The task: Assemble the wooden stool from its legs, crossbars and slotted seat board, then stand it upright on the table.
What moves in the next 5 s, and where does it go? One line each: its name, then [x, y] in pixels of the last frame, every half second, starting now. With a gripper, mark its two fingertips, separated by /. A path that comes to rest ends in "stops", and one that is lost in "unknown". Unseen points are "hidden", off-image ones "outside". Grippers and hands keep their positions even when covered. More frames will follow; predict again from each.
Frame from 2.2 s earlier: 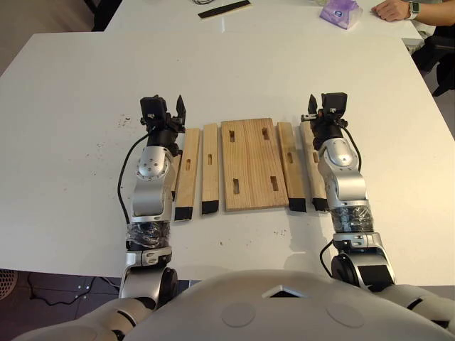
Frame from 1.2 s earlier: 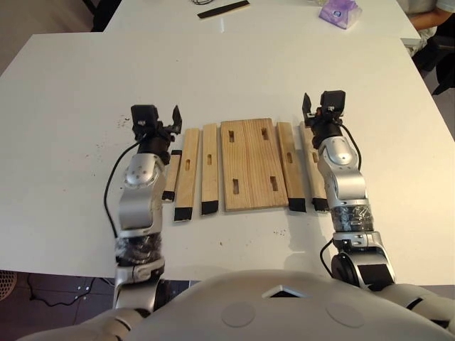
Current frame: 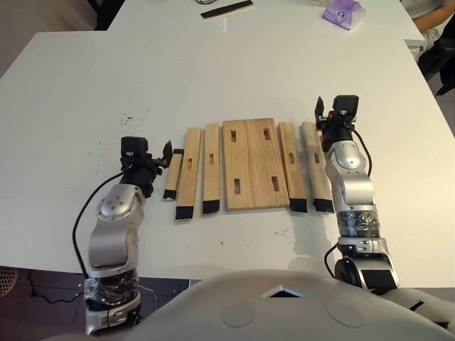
short wooden crossbar with two black ends: [173, 175] [173, 175] [173, 175] [173, 175] [166, 174] [158, 173] [178, 111] [259, 95] [282, 115] [292, 133] [321, 131]
left gripper: [140, 139]/[170, 140] [150, 156]/[176, 160] [153, 166]/[175, 171] [159, 168]/[177, 173] [156, 173]/[171, 176] [151, 177]/[163, 179] [168, 121]/[182, 126] [237, 109]/[249, 126] [255, 121]/[264, 142] [249, 133]/[259, 153] [221, 137]/[235, 151]
right gripper: [319, 97]/[348, 97] [323, 106]/[351, 106] [327, 109]/[355, 110] [323, 113]/[350, 114] [323, 112]/[350, 113] [324, 111]/[351, 112] [308, 91]/[327, 84] [289, 111]/[296, 88] [282, 128]/[282, 106] [285, 138]/[282, 120] [314, 134]/[315, 122]

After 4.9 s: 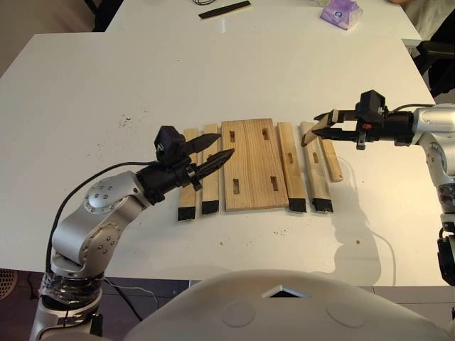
pale wooden leg with black tip: [316, 167] [315, 168] [318, 174] [316, 177] [314, 188] [315, 183] [315, 183] [316, 183] [316, 183] [314, 180] [312, 173]
short wooden crossbar with two black ends: [319, 129] [329, 143] [333, 154] [331, 155] [325, 165] [326, 161] [326, 160] [329, 161] [332, 163] [329, 159] [321, 152]
left gripper: [221, 135]/[235, 149] [221, 143]/[235, 157] [224, 145]/[238, 159] [229, 148]/[243, 162] [231, 150]/[244, 164] [231, 154]/[243, 167] [228, 157]/[241, 170] [226, 159]/[238, 172] [224, 161]/[236, 172] [221, 163]/[234, 174] [220, 168]/[233, 178]
right gripper: [311, 131]/[314, 119] [322, 146]/[321, 135] [326, 158]/[325, 146] [321, 163]/[321, 150] [305, 182]/[304, 167] [310, 159]/[311, 140] [301, 144]/[303, 121] [296, 145]/[295, 119] [315, 187]/[308, 156] [322, 244]/[316, 218] [318, 218]/[321, 196]

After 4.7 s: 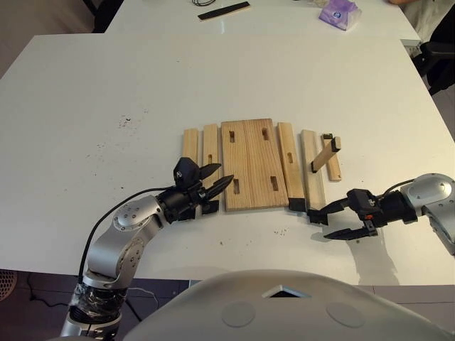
slotted wooden seat board: [252, 164] [252, 164] [252, 164] [252, 164] [252, 164] [244, 172] stops
pale wooden leg with black tip: [314, 176] [310, 170] [309, 168] [310, 168] [310, 168] [303, 163] [282, 64] [265, 91] [251, 115] [241, 122] [207, 93]
short wooden crossbar with two black ends: [326, 156] [318, 149] [316, 146] [321, 145] [321, 146] [310, 143] [331, 43] [330, 52] [328, 65] [317, 77] [267, 52]
left gripper: [221, 165]/[234, 175] [219, 171]/[232, 180] [218, 170]/[232, 179] [219, 169]/[234, 178] [220, 170]/[235, 178] [219, 170]/[233, 179] [208, 133]/[224, 141] [239, 109]/[252, 130] [265, 94]/[275, 125] [261, 108]/[268, 133] [221, 78]/[230, 96]
right gripper: [323, 237]/[319, 212] [314, 206]/[322, 185] [308, 184]/[324, 169] [306, 181]/[325, 169] [306, 185]/[324, 173] [306, 181]/[323, 173] [291, 110]/[311, 98] [293, 136]/[303, 115] [294, 160]/[295, 132] [293, 171]/[293, 143] [302, 158]/[302, 138]

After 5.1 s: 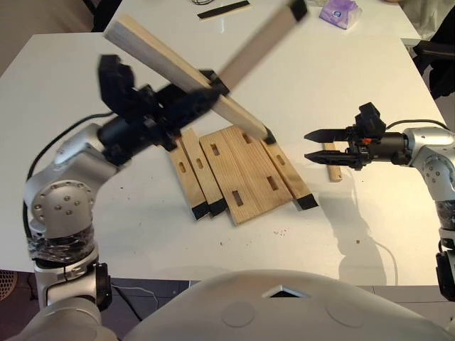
slotted wooden seat board: [244, 172] [244, 172] [249, 161] [251, 157] stops
wooden leg with black tip: [284, 168] [284, 168] [289, 168] [289, 168] [289, 168] [289, 168] [290, 168] [292, 168] [293, 167] stops
pale wooden leg with black tip: [200, 87] [127, 18] [146, 38] [187, 93] [210, 154] [209, 154] [206, 166] [209, 169] [217, 167] [223, 169] [223, 170]
short wooden crossbar with two black ends: [257, 47] hidden [173, 5] [247, 65] [257, 146] [254, 146] [252, 159] [255, 162] [261, 161] [266, 161] [267, 162]
left gripper: [213, 72]/[223, 89] [114, 0]/[132, 0] [149, 19]/[164, 26] [204, 80]/[214, 102] [223, 141]/[230, 165] [222, 141]/[227, 163] [220, 153]/[223, 176] [219, 163]/[222, 185] [219, 171]/[223, 192] [217, 165]/[222, 186] [187, 170]/[206, 184]
right gripper: [304, 156]/[304, 137] [227, 138]/[233, 117] [236, 130]/[237, 109] [270, 112]/[277, 90] [311, 103]/[327, 85] [310, 107]/[326, 90] [304, 108]/[320, 91] [300, 109]/[315, 92] [296, 111]/[312, 94] [295, 110]/[310, 94] [307, 116]/[324, 102]

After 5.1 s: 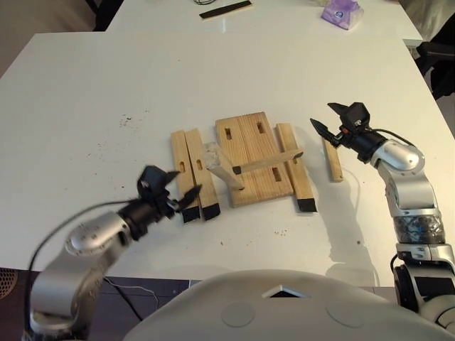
slotted wooden seat board: [252, 158] [252, 158] [252, 158] [252, 158] [252, 158] [252, 158] [252, 158] [252, 158] [252, 156] [261, 143] [284, 110]
wooden leg with black tip: [183, 176] [183, 176] [184, 177] [170, 163] [175, 113] [181, 64] [186, 14] [251, 43] [304, 64] [313, 46] [313, 4]
wooden leg with black tip: [296, 167] [296, 167] [296, 167] [296, 167] [296, 167] [296, 167] [296, 167] [296, 167] [296, 167] [300, 166] [316, 160]
pale wooden leg with black tip: [223, 170] [223, 170] [223, 170] [223, 170] [223, 170] [223, 170] [223, 170] [223, 170] [224, 167] [234, 144] [259, 94]
short wooden crossbar with two black ends: [267, 162] [267, 162] [267, 162] [267, 162] [267, 162] [267, 162] [267, 162] [268, 162] [268, 160] [275, 141] [296, 97]
left gripper: [180, 172]/[202, 185] [178, 183]/[200, 193] [172, 188]/[193, 201] [144, 170]/[165, 179] [154, 113]/[178, 121] [164, 57]/[191, 63] [174, 0]/[205, 6] [212, 54]/[237, 76] [238, 85]/[257, 117] [215, 48]/[228, 70] [189, 103]/[205, 119]
right gripper: [310, 118]/[327, 104] [314, 123]/[332, 110] [314, 126]/[332, 114] [309, 127]/[327, 114] [315, 88]/[333, 76] [322, 48]/[339, 38] [329, 9]/[345, 0] [302, 52]/[300, 28] [281, 85]/[266, 49] [288, 64]/[282, 31] [313, 0]/[320, 0]

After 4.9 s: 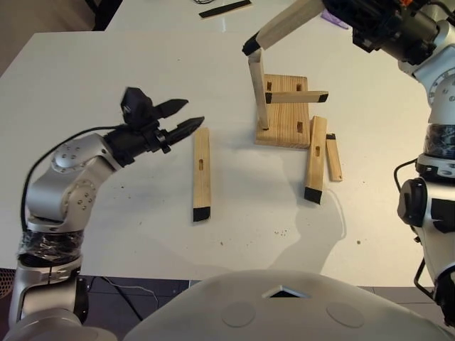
slotted wooden seat board: [284, 110] [283, 111] [279, 114] [268, 120] [268, 122] [269, 123] [268, 125] [267, 131] [265, 137] [264, 140] [262, 140]
wooden leg with black tip: [313, 4] hidden [275, 66] [269, 71] [290, 66] [306, 71] [312, 89] [316, 105] [320, 120] [320, 130] [314, 133]
pale wooden leg with black tip: [259, 94] [259, 95] [257, 101] [248, 114] [250, 115] [250, 116] [248, 118] [241, 124] [234, 131] [228, 134] [225, 132]
short wooden crossbar with two black ends: [296, 97] [296, 98] [293, 104] [286, 112] [287, 113] [287, 114] [285, 117] [279, 126] [274, 135] [269, 139] [266, 138]
left gripper: [188, 101]/[205, 117] [195, 111]/[211, 127] [212, 116]/[226, 135] [215, 118]/[230, 138] [216, 119]/[230, 140] [216, 121]/[230, 142] [215, 123]/[228, 144] [213, 127]/[226, 148] [212, 132]/[224, 152] [212, 135]/[224, 155] [215, 136]/[226, 157]
right gripper: [313, 0]/[320, 0] outside [258, 78]/[263, 62] [250, 85]/[254, 69] [273, 75]/[282, 61] [289, 77]/[299, 64] [295, 96]/[302, 81] [299, 113]/[304, 97] [303, 129]/[306, 114] [302, 141]/[304, 125] [296, 145]/[297, 128]

